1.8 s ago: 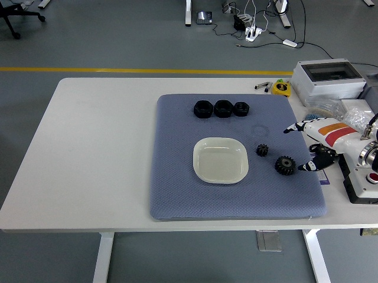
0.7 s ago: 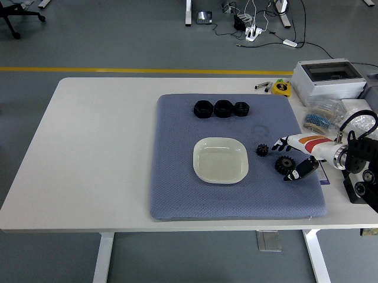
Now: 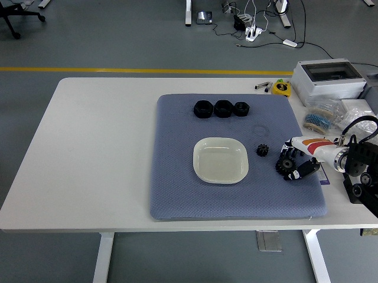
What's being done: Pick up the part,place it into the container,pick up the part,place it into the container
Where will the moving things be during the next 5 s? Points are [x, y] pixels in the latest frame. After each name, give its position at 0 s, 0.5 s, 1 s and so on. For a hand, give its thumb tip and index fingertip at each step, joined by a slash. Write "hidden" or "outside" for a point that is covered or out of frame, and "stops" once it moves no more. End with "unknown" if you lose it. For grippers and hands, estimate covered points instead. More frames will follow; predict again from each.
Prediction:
large black gear: [286, 166] [284, 164] [270, 153] [237, 152] [224, 164] [226, 166] stops
white and black five-fingered robot hand: [284, 178]/[280, 158] [282, 174]/[279, 155] [269, 164]/[265, 145] [238, 163]/[231, 144] [227, 173]/[214, 152] [227, 158]/[213, 126] [256, 156]/[251, 132] [261, 159]/[259, 141] [259, 159]/[259, 147] [261, 156]/[259, 147] [260, 151]/[258, 142]

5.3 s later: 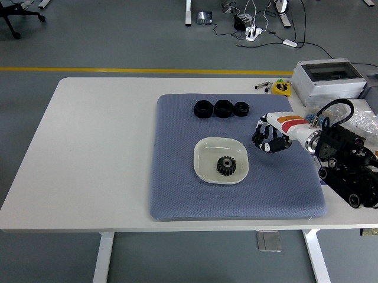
small black gear: [258, 139] [235, 147] [226, 159] stops
white and black five-fingered robot hand: [256, 145]/[255, 136] [236, 154]/[231, 145] [227, 167]/[222, 156] [228, 169]/[223, 158] [229, 170]/[224, 157] [225, 163]/[220, 147] [219, 143]/[213, 122] [234, 95]/[237, 67] [295, 78]/[292, 70] [339, 71]/[325, 70] [348, 78]/[331, 78]

